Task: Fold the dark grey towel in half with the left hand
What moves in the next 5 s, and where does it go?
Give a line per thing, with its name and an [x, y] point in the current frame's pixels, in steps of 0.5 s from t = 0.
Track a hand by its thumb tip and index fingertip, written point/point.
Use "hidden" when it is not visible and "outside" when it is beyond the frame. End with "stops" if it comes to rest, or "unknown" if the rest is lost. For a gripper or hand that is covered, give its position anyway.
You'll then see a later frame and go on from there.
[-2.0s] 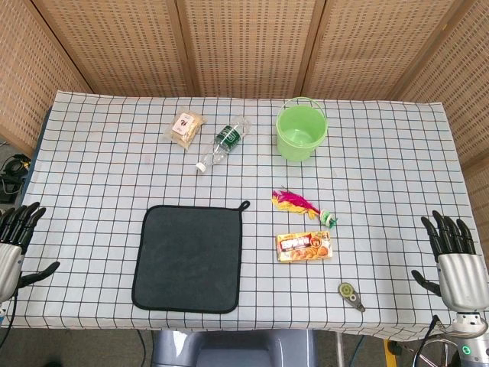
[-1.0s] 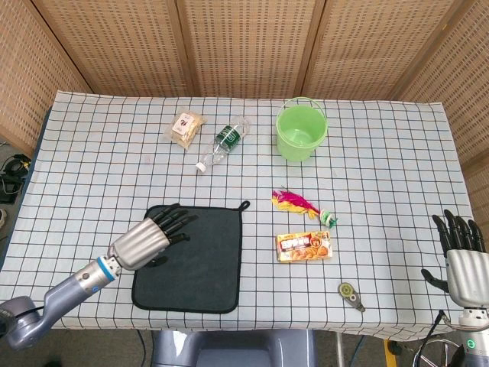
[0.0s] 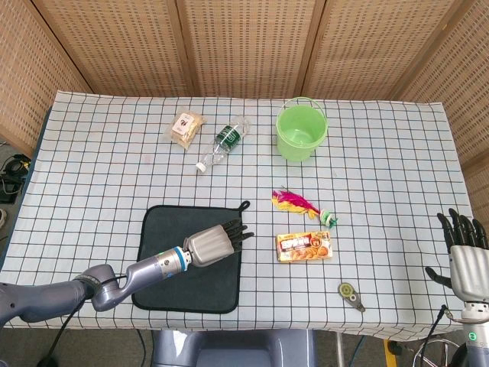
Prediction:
dark grey and yellow towel: [189, 258] [189, 258] [189, 258] [188, 258] [187, 258] [183, 258] [177, 258] [171, 258] [167, 257] [164, 257] [163, 256]
left robot hand: [228, 255]/[241, 248] [234, 255]/[248, 251] [239, 255]/[251, 250] [241, 254]/[250, 251] [236, 252]/[241, 249] [223, 249]/[227, 245] [198, 248]/[203, 244] [180, 248]/[184, 244] [165, 248]/[169, 244] [155, 247]/[159, 242] [146, 246]/[156, 233]
right robot hand: [426, 268]/[438, 213] [429, 267]/[443, 213] [432, 267]/[447, 212] [432, 266]/[448, 212] [432, 267]/[447, 212] [429, 268]/[444, 213] [427, 270]/[441, 214] [426, 270]/[439, 215] [425, 270]/[437, 215] stops

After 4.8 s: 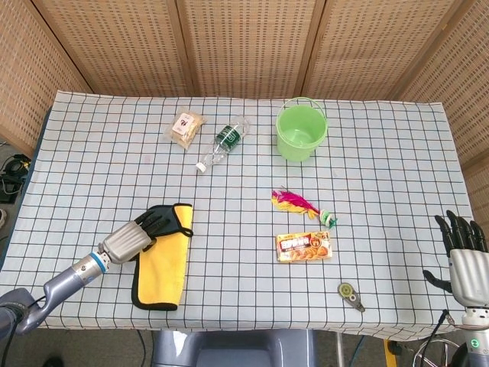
left robot hand: [152, 245]/[156, 240] [136, 248]/[156, 223] [127, 258]/[153, 220] [130, 283]/[144, 260] [135, 302]/[142, 292] [135, 304]/[140, 298] [137, 305]/[142, 299] [139, 305]/[143, 299] [139, 305]/[143, 300] [139, 304]/[142, 300] [136, 305]/[139, 302]

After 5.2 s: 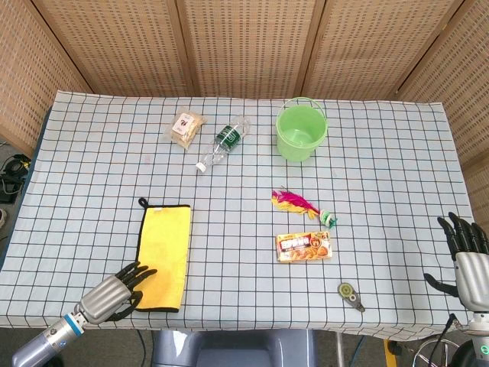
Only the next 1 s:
left robot hand: [134, 306]/[137, 303] [125, 312]/[151, 271] [90, 268]/[84, 215]

